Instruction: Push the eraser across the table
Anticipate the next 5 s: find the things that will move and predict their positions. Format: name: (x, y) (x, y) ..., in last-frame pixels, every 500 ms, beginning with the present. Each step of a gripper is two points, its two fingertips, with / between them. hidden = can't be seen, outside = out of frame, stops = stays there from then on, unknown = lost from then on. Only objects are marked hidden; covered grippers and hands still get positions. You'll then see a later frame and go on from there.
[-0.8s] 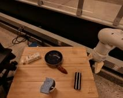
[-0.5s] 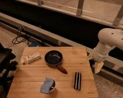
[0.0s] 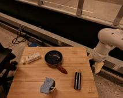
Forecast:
robot's right gripper: (96, 73)/(87, 61) (96, 73)/(87, 61) (96, 73)/(87, 61) (95, 73)/(87, 62) (94, 72)/(88, 64) (92, 72)/(89, 69) (90, 74)/(88, 72) (89, 75)/(87, 73) (88, 77)/(87, 74) (87, 77)/(86, 75) (87, 78)/(86, 76)

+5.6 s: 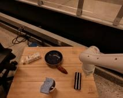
robot's right gripper: (87, 78)/(86, 75) (87, 76)/(86, 73) (86, 79)/(85, 77) (84, 80)/(83, 78) (81, 78)/(80, 76) (81, 77)/(80, 75) (83, 79)/(82, 77) (84, 82)/(83, 80) (82, 80)/(81, 78) (80, 79)/(79, 77) (81, 78)/(80, 76)

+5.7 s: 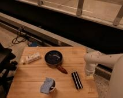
black eraser with white stripes: (77, 80) (77, 80) (76, 80) (73, 80) (70, 81) stops
robot's right gripper: (86, 79)/(86, 77) (86, 83)/(85, 81) (81, 83)/(80, 81) (77, 84)/(76, 82) (71, 85)/(70, 83) (68, 85)/(66, 83) (76, 81)/(74, 79) (85, 78)/(84, 76) (84, 78)/(83, 76) (83, 81)/(82, 79) (80, 83)/(78, 79)

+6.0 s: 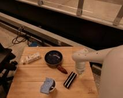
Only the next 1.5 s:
robot's right gripper: (79, 78)/(79, 77) (82, 78)/(81, 77) (79, 79)/(78, 78) (77, 79)/(76, 79)

